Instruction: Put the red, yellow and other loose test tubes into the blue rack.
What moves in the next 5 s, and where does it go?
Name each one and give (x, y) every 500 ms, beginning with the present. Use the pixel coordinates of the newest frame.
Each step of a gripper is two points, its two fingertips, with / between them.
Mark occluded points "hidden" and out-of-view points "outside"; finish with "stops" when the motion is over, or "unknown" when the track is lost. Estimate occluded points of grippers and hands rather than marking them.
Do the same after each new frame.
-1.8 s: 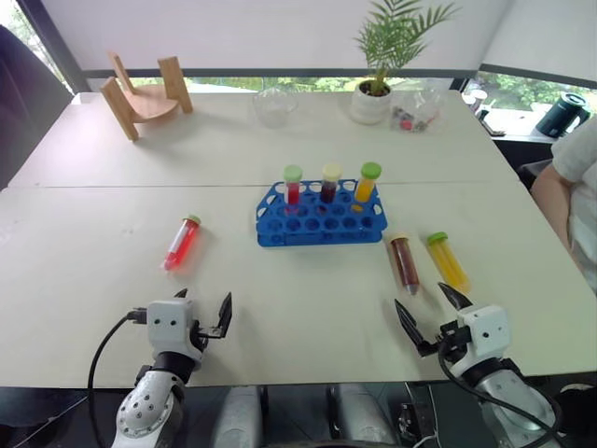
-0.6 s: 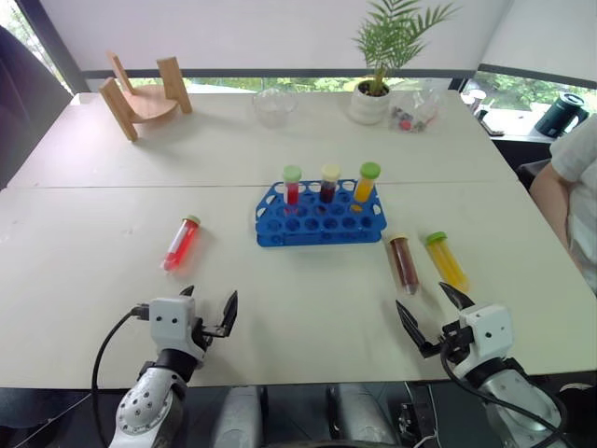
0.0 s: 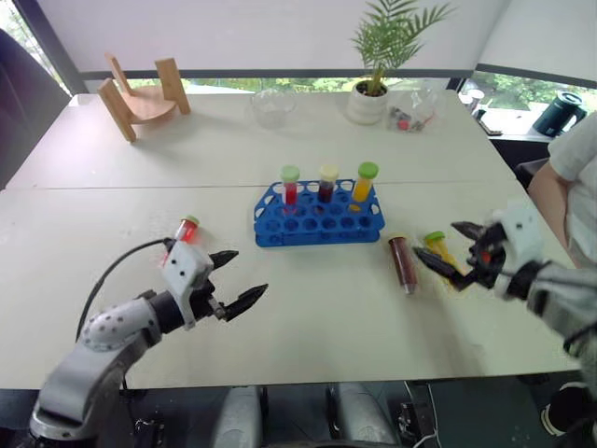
yellow test tube with green cap: (448, 262) (448, 262) (454, 261) (433, 224) (385, 179) (369, 182) (370, 192) (372, 198) (371, 208) (370, 214) (370, 214)
left gripper: (239, 252)/(269, 284) (256, 244)/(271, 289) (256, 232)/(273, 278) (250, 219)/(270, 263) (241, 210)/(263, 252) (239, 206)/(262, 249) (240, 207)/(262, 249) (240, 208)/(262, 250) (240, 208)/(263, 250) (246, 209)/(270, 250) (256, 212)/(279, 252)
right gripper: (412, 247)/(451, 224) (428, 243)/(441, 234) (431, 247)/(441, 236) (411, 214)/(420, 203) (372, 163)/(393, 157) (360, 164)/(387, 161) (360, 177)/(387, 173) (362, 184)/(389, 181) (357, 196)/(388, 185) (372, 209)/(408, 187) (397, 233)/(413, 217)

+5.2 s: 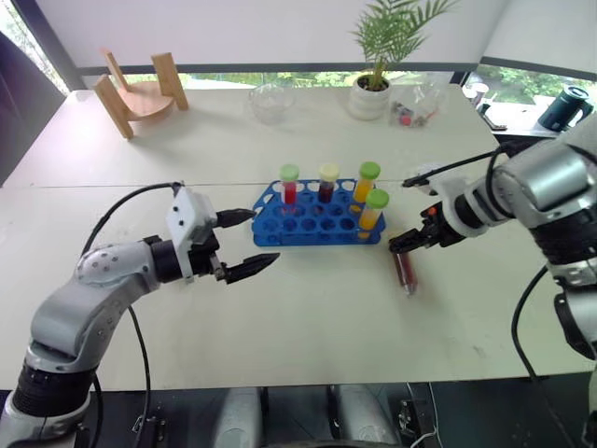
brown test tube with cream cap: (404, 264) (403, 262) (400, 277) (369, 245) (339, 212) (328, 199) (332, 199) (330, 201) (327, 208) (330, 215) (330, 215)
left gripper: (257, 213)/(281, 253) (255, 214)/(281, 254) (252, 208)/(279, 249) (249, 208)/(274, 249) (246, 207)/(270, 248) (244, 205)/(266, 246) (243, 203)/(266, 244) (245, 203)/(268, 244) (248, 204)/(270, 245) (226, 210)/(252, 246) (182, 201)/(207, 220)
right gripper: (390, 249)/(390, 240) (384, 259)/(388, 246) (382, 273)/(392, 260) (354, 240)/(370, 230) (326, 206)/(348, 201) (317, 192)/(342, 189) (321, 191)/(346, 189) (319, 194)/(344, 192) (315, 201)/(340, 198) (326, 245)/(360, 219) (347, 280)/(355, 228)

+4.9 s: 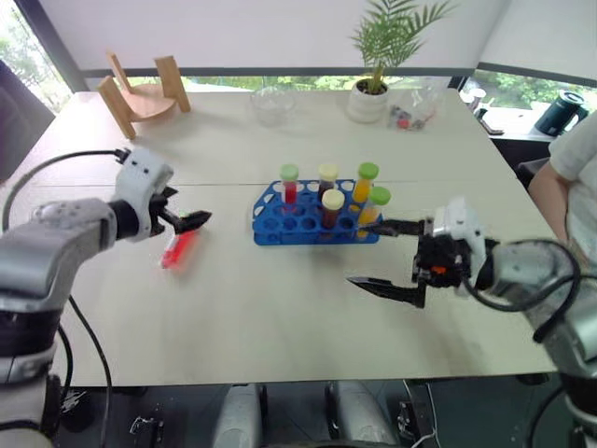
red test tube with green cap: (180, 244) (175, 243) (169, 240) (220, 177) (271, 180) (286, 198) (288, 201) (290, 200) (292, 200) (292, 204) (291, 213)
left gripper: (178, 191)/(212, 214) (190, 225)/(194, 236) (178, 231)/(183, 239) (216, 169)/(234, 174) (263, 171)/(285, 179) (277, 190)/(298, 198) (279, 193)/(300, 200) (282, 193)/(302, 199) (284, 192)/(305, 199) (284, 193)/(308, 205) (283, 195)/(312, 216)
right gripper: (346, 278)/(359, 228) (350, 285)/(346, 228) (355, 288)/(357, 232) (349, 287)/(358, 235) (342, 282)/(356, 233) (338, 281)/(354, 233) (336, 281)/(352, 233) (333, 281)/(351, 232) stops

